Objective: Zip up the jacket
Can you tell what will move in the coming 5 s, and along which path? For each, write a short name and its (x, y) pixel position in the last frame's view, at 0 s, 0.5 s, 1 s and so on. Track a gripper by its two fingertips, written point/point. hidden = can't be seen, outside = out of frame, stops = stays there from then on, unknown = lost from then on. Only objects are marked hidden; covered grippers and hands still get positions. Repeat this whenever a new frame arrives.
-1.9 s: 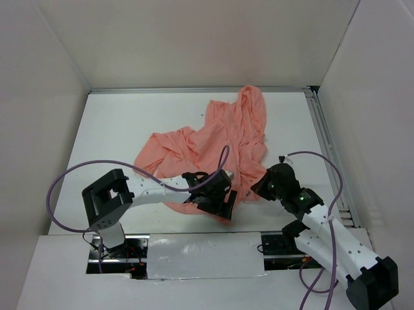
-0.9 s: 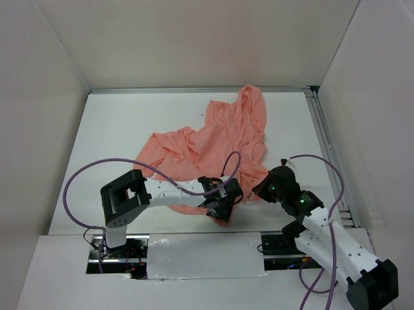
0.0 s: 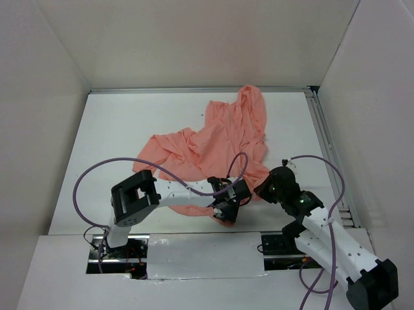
robot's left gripper: (224, 220)/(232, 222) (228, 221)/(228, 221) (225, 196)/(225, 196) (223, 178)/(223, 178) (224, 175)/(224, 175) stops
robot's right gripper: (255, 190)/(255, 190) (256, 191)/(256, 191) (242, 183)/(242, 183) (232, 181)/(232, 181) (232, 178)/(232, 178) stops

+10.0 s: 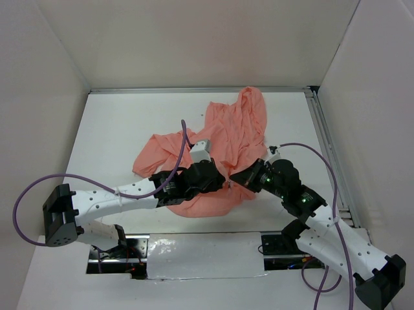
robot's left gripper: (224, 178)/(224, 178) (224, 178)/(224, 178) (224, 178)/(224, 178) (224, 178)/(224, 178) (225, 179)/(225, 179) (227, 187)/(227, 187) (227, 190)/(227, 190) (227, 195)/(227, 195) (224, 207)/(224, 207) stops
robot's right gripper: (231, 176)/(231, 176) (232, 177)/(232, 177) (232, 178)/(232, 178) (231, 176)/(231, 176) (232, 173)/(232, 173) (231, 175)/(231, 175) (232, 178)/(232, 178) (232, 185)/(233, 186) (233, 191)/(242, 195) (225, 216)/(242, 218) (224, 220)/(237, 219)

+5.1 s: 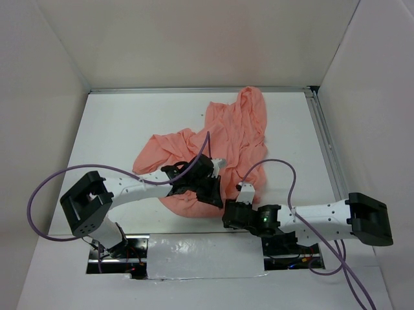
robot's left gripper: (222, 206)/(222, 206) (224, 205)/(224, 205) (224, 204)/(224, 204) (224, 203)/(224, 203) (227, 200)/(227, 200) (226, 200)/(226, 200) (223, 202)/(223, 202) (224, 203)/(224, 203) (224, 200)/(224, 200) (207, 188)/(219, 204) (215, 192)/(223, 213)
robot's right gripper: (223, 218)/(235, 217) (222, 213)/(222, 213) (226, 216)/(226, 216) (227, 216)/(227, 216) (232, 212)/(232, 212) (236, 213)/(236, 213) (231, 214)/(232, 214) (233, 204)/(233, 204) (232, 201)/(232, 201) (229, 204)/(229, 204) (228, 197)/(228, 197)

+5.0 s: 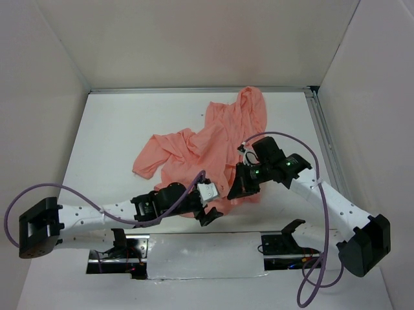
robot's left gripper: (215, 191)/(223, 212) (221, 182)/(229, 199) (224, 176)/(230, 189) (230, 184)/(230, 184) (226, 185)/(226, 185) (217, 192)/(217, 192) (205, 185)/(205, 185) (203, 188)/(203, 188) (200, 183)/(200, 183) (181, 186)/(181, 186) (172, 193)/(189, 200)
robot's right gripper: (228, 197)/(228, 197) (227, 196)/(227, 196) (227, 194)/(227, 194) (228, 189)/(228, 189) (233, 179)/(233, 179) (244, 159)/(244, 159) (240, 118)/(240, 118) (263, 136)/(263, 136) (227, 152)/(227, 152) (261, 109)/(261, 109) (274, 94)/(282, 105)

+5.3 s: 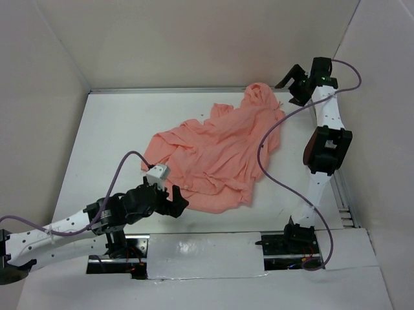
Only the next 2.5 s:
robot's left gripper: (169, 194)/(188, 201) (170, 179)/(189, 177) (188, 167)/(201, 165) (172, 143)/(172, 143) (155, 141)/(171, 133) (145, 143)/(162, 141)
robot's right gripper: (276, 87)/(289, 100) (250, 139)/(268, 149) (244, 184)/(250, 187) (258, 187)/(258, 187) (249, 186)/(266, 196) (273, 154)/(291, 166)

